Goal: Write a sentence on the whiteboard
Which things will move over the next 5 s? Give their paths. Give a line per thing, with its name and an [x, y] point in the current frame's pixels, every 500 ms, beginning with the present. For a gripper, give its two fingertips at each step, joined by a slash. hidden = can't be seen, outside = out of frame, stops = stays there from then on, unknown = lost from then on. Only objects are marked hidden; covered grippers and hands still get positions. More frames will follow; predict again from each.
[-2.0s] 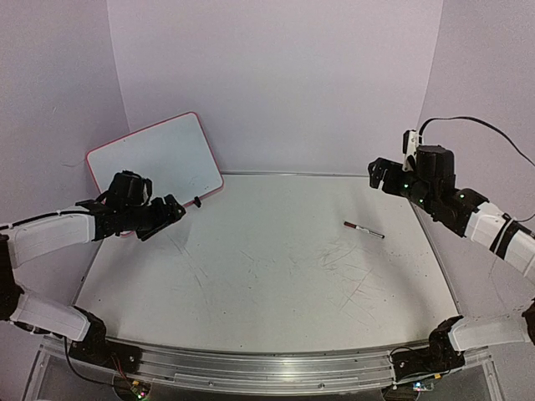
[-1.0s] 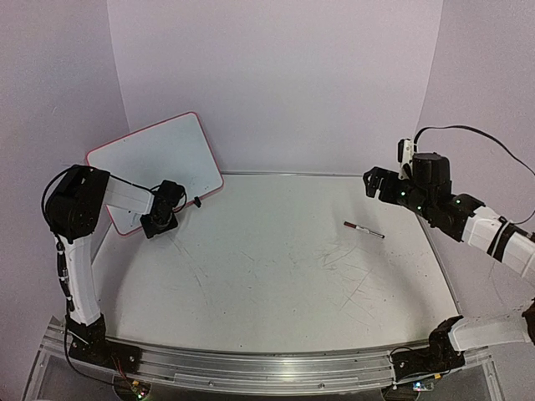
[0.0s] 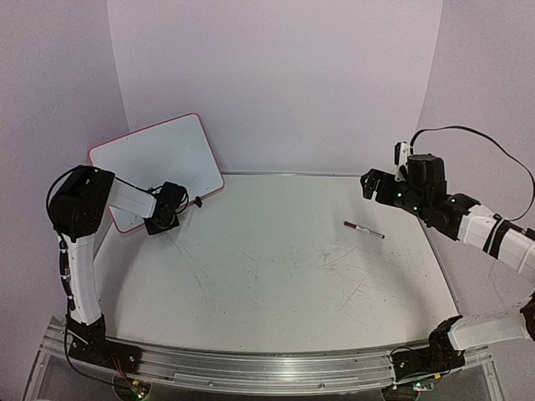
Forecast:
red-framed whiteboard: [158, 171] [177, 174] [227, 185] [248, 193] [255, 198] [260, 203] stops
white marker pen: [364, 230] [364, 230] [364, 230] [364, 230] [364, 230] [364, 230] [364, 230] [364, 230] [364, 230] [366, 237] [369, 250]
dark red marker cap: [349, 225] [349, 225] [349, 225] [349, 225] [349, 225] [349, 225] [349, 225] [349, 225] [349, 225] [352, 235] [357, 255]
left gripper: [164, 221]/[158, 220] [180, 228]/[174, 226] [216, 244]/[209, 243] [230, 254]/[223, 253] [236, 259]/[229, 258] [242, 264]/[235, 263] [254, 267]/[245, 263] [268, 266]/[258, 258] [264, 248]/[258, 242] [264, 236]/[259, 232] [269, 230]/[265, 225]
right gripper: [361, 180]/[364, 175] [357, 185]/[361, 179] [351, 191]/[355, 186] [353, 204]/[357, 199] [358, 209]/[363, 204] [362, 213]/[367, 208] [369, 221]/[369, 212] [381, 234]/[374, 220] [377, 236]/[374, 227] [383, 235]/[380, 226] [398, 233]/[391, 220]

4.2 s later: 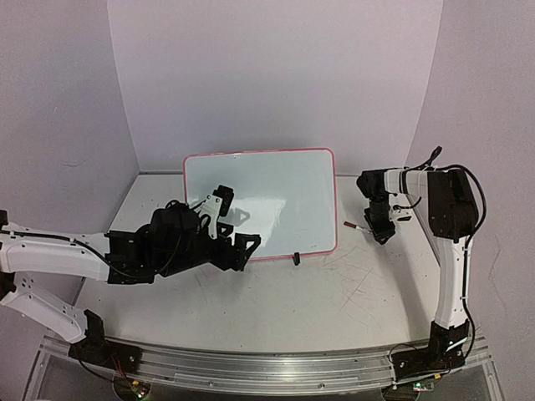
white marker pen: [364, 230] [367, 243] [369, 253] [369, 253] [370, 254] [371, 252] [350, 211] [323, 194] [308, 193] [301, 196] [291, 201]
dark red marker cap: [349, 225] [354, 245] [358, 261] [358, 261] [358, 261] [361, 261] [348, 233] [319, 220] [301, 220] [288, 220] [272, 222]
left gripper: [261, 240]/[256, 236] [266, 233]/[262, 229] [273, 229]/[268, 224] [279, 232]/[275, 227] [271, 228]/[267, 224] [278, 229]/[274, 225] [310, 232]/[306, 226] [320, 230]/[317, 224] [310, 225]/[308, 219] [293, 225]/[292, 220] [276, 227]/[275, 221]
right gripper: [375, 236]/[374, 229] [390, 234]/[385, 223] [399, 236]/[390, 222] [383, 250]/[373, 241] [381, 253]/[375, 248] [378, 248]/[375, 244] [348, 201]/[351, 197] [322, 184]/[325, 180] [308, 185]/[311, 182] [303, 194]/[309, 186] [293, 209]/[305, 194]

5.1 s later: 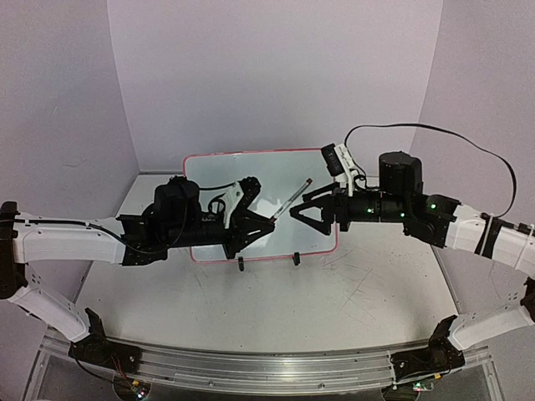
white marker pen: [289, 201] [287, 205] [287, 207] [285, 208] [285, 208] [285, 208] [330, 180] [350, 172] [350, 178] [352, 181] [353, 181]
dark red marker cap: [270, 222] [267, 225] [267, 226] [265, 227] [265, 228] [264, 228] [230, 225] [172, 250] [150, 268] [149, 275] [149, 277]
left gripper: [274, 227]/[273, 221] [271, 230]/[270, 225] [271, 232]/[270, 226] [270, 233]/[268, 227] [269, 234]/[268, 228] [268, 234]/[267, 228] [235, 231]/[233, 226] [176, 254]/[172, 250] [154, 270]/[148, 267] [152, 277]/[147, 274] [190, 274]/[185, 263]
right gripper: [290, 211]/[303, 196] [281, 214]/[288, 204] [272, 219]/[276, 210] [270, 219]/[273, 211] [270, 218]/[272, 211] [270, 217]/[272, 211] [316, 182]/[319, 176] [335, 174]/[339, 168] [335, 180]/[338, 174] stops

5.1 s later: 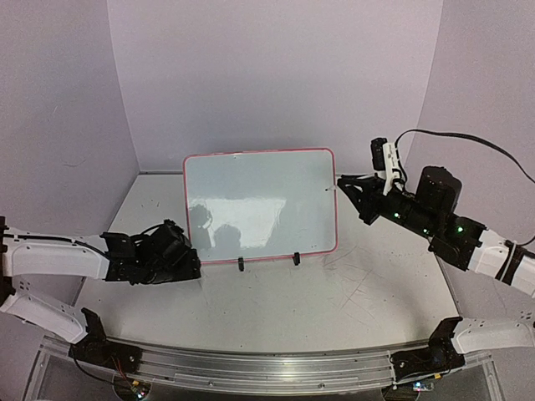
white marker pen: [353, 181] [355, 179] [356, 179] [356, 179] [354, 182] [335, 180] [313, 177] [289, 170] [265, 164] [254, 163] [235, 164]
left gripper: [201, 273]/[196, 260] [259, 276]/[248, 265] [258, 272]/[245, 264] [267, 273]/[255, 263] [272, 255]/[268, 248] [207, 222]/[203, 216] [177, 202]/[174, 197] [189, 199]/[186, 194] [199, 195]/[196, 191] stops
right gripper: [337, 183]/[341, 177] [340, 180]/[344, 174] [341, 180]/[345, 174] [341, 181]/[345, 174] [339, 184]/[342, 178] [321, 184]/[325, 178] [301, 181]/[304, 175] [277, 174]/[280, 168] [253, 168]/[257, 162] [242, 166]/[246, 160] [223, 167]/[226, 162]

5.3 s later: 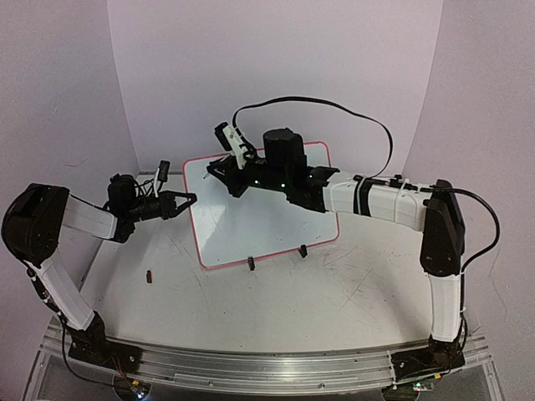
white marker pen: [219, 165] [210, 164] [202, 169] [201, 166] [201, 165] [201, 171] [202, 177] [204, 182] [211, 166] [216, 172] [217, 180]
right gripper: [206, 169]/[210, 164] [198, 168]/[201, 163] [189, 173]/[193, 168] [189, 169]/[193, 164] [189, 167]/[193, 162] [190, 174]/[193, 169] [190, 181]/[193, 176] [193, 185]/[197, 180] [200, 168]/[204, 163] [204, 174]/[209, 169] [206, 182]/[211, 177]

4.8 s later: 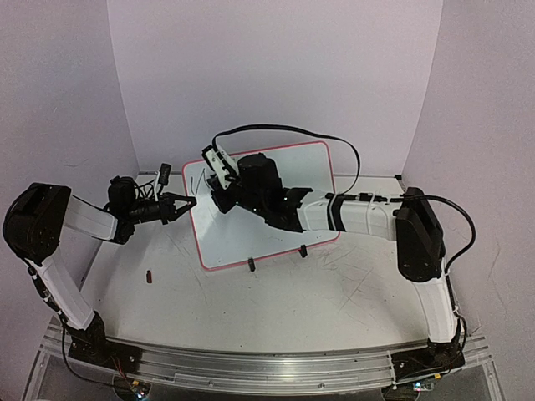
white marker pen: [217, 180] [217, 180] [223, 174] [231, 168] [233, 168] [235, 169] [236, 170] [234, 167] [231, 166] [229, 174] [232, 175]
right gripper: [206, 181]/[211, 176] [206, 182]/[211, 177] [213, 176]/[217, 171] [220, 170]/[224, 165] [222, 171]/[226, 166] [223, 172]/[226, 167] [224, 173]/[227, 168] [221, 169]/[225, 165] [218, 168]/[222, 164] [217, 177]/[221, 172] [221, 177]/[225, 173]

